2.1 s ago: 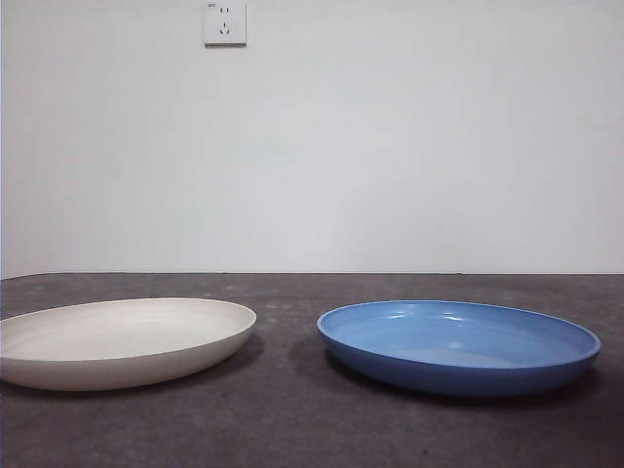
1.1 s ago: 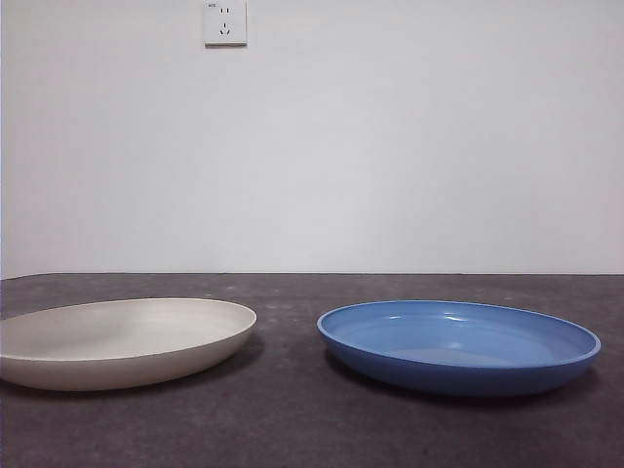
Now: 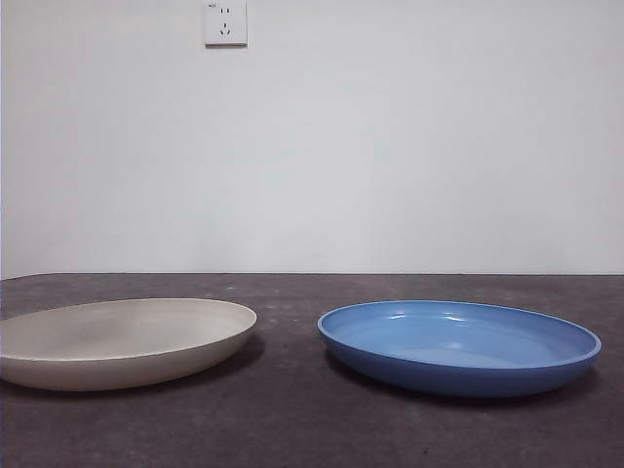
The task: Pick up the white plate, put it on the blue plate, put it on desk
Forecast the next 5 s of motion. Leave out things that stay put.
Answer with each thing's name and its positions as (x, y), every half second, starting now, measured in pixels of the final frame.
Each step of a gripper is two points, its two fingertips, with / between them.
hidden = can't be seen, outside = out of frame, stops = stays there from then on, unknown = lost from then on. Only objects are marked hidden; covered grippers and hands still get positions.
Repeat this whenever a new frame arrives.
left gripper: outside (29, 2)/(0, 44) (31, 4)/(0, 46) (67, 35)/(0, 80) (66, 154)/(0, 198) (73, 234)/(0, 277) (77, 276)/(0, 319) (88, 282)/(0, 327) (55, 310)/(0, 341) (27, 329)/(0, 344) (15, 340)/(5, 348)

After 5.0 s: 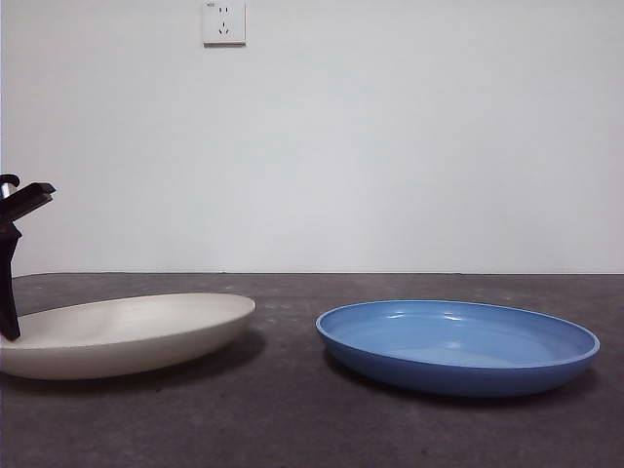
white plate: (119, 335) (140, 275) (249, 200) (371, 191) (429, 254) (455, 300) (458, 309) (467, 313) (461, 324) (453, 330) (453, 330)
left gripper: (15, 340)/(5, 348) (42, 271)/(32, 276) (144, 199)/(135, 204) (255, 198)/(247, 204) (316, 244)/(307, 249) (334, 283)/(325, 288) (337, 290)/(326, 295) (345, 292)/(332, 295) (357, 289)/(328, 296) (373, 249)/(311, 275) (374, 158)/(287, 204)

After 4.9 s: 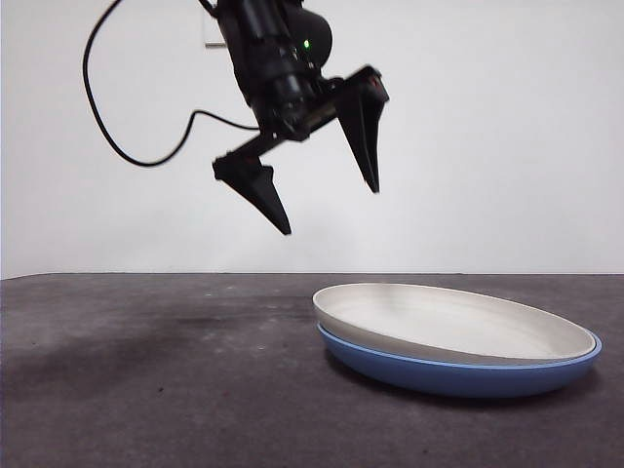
left gripper: (377, 193)/(290, 234) (364, 23)/(279, 92) outside outside outside outside outside outside outside outside outside
right gripper: outside outside outside outside outside outside (492, 101)/(582, 165) (493, 205)/(585, 258) (487, 255)/(574, 310) (484, 289)/(567, 337) (506, 306)/(542, 330)

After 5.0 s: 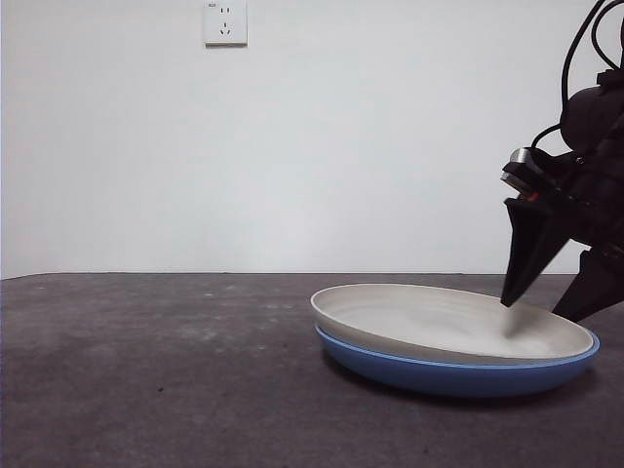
white plate: (451, 330) (449, 329) (450, 324) (406, 266) (310, 257) (293, 325) stops
blue plate: (456, 348) (455, 348) (456, 342) (410, 284) (314, 277) (297, 343) (299, 348) stops
right gripper: (505, 305)/(542, 330) (524, 325)/(544, 332) (542, 325)/(552, 330) (498, 271)/(507, 275) (412, 265)/(423, 269) (400, 329)/(413, 332) (390, 296)/(443, 320) (414, 172)/(507, 205) outside outside outside

